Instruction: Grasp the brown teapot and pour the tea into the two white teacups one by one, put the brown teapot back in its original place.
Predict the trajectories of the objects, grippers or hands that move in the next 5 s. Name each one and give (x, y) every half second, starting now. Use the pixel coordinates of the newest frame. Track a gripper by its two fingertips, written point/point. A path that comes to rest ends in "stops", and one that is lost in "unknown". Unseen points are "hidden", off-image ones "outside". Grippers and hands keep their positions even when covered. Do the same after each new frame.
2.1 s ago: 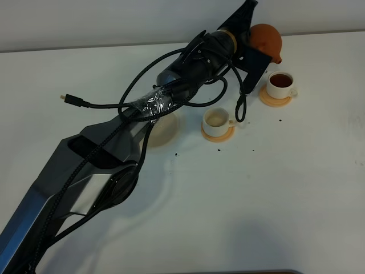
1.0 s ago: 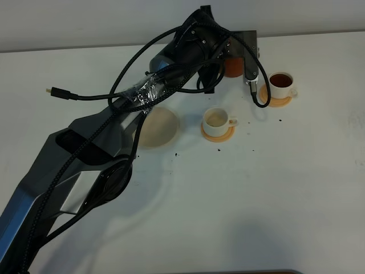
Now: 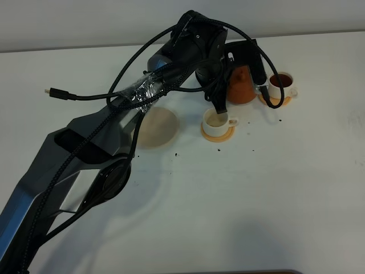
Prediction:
brown teapot: (238, 86) (233, 71) (216, 57) (186, 83) (156, 109) (165, 93) (177, 86) (187, 85) (183, 91) (191, 89) (192, 90)
black robot gripper: (216, 91)/(221, 95) (209, 77)/(214, 81) (188, 63)/(193, 68) (158, 86)/(162, 92) (128, 109)/(131, 116) (140, 91)/(143, 98) (153, 78)/(156, 85) (166, 72)/(169, 78) (161, 77)/(165, 84) (171, 73)/(174, 79) (175, 70)/(179, 76)

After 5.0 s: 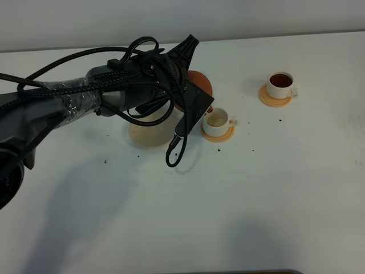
brown teapot: (192, 90) (193, 88) (196, 88) (201, 83) (206, 80) (208, 78) (210, 77) (213, 77) (214, 76) stops
black robot gripper: (175, 70)/(179, 76) (178, 68)/(182, 74) (182, 67)/(186, 73) (188, 61)/(193, 66) (194, 57)/(200, 62) (198, 55)/(203, 60) (200, 54)/(206, 58) (203, 53)/(209, 57) (205, 52)/(211, 55) (206, 51)/(212, 54) (208, 51)/(214, 54)

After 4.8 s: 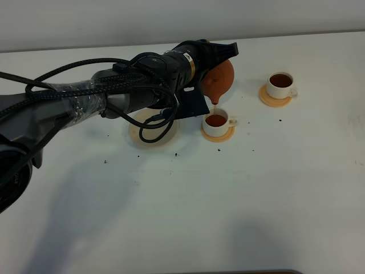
brown teapot: (215, 75) (218, 76) (219, 76) (220, 77) (220, 77) (220, 78) (215, 70) (210, 61) (204, 52) (175, 102) (181, 127)
black robot gripper: (207, 51)/(213, 54) (209, 51)/(215, 54) (210, 51)/(216, 54) (211, 52)/(217, 55) (212, 52)/(218, 55) (213, 53)/(220, 55) (203, 47)/(209, 50) (192, 41)/(198, 45) (181, 35)/(186, 40) (148, 109)/(153, 114) (153, 138)/(160, 143)

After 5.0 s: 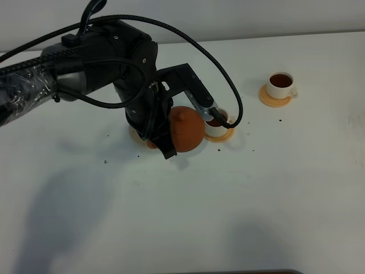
brown teapot: (182, 129) (187, 137) (158, 119) (151, 115) (154, 119) (151, 120) stops
black robot gripper: (153, 140)/(160, 145) (159, 149)/(166, 154) (135, 135)/(143, 138) (132, 133)/(139, 136) (135, 136)/(143, 139) (132, 136)/(139, 140) (130, 137)/(140, 141) (123, 129)/(141, 136) (89, 137)/(111, 147) (64, 170)/(78, 184) (39, 203)/(44, 221)

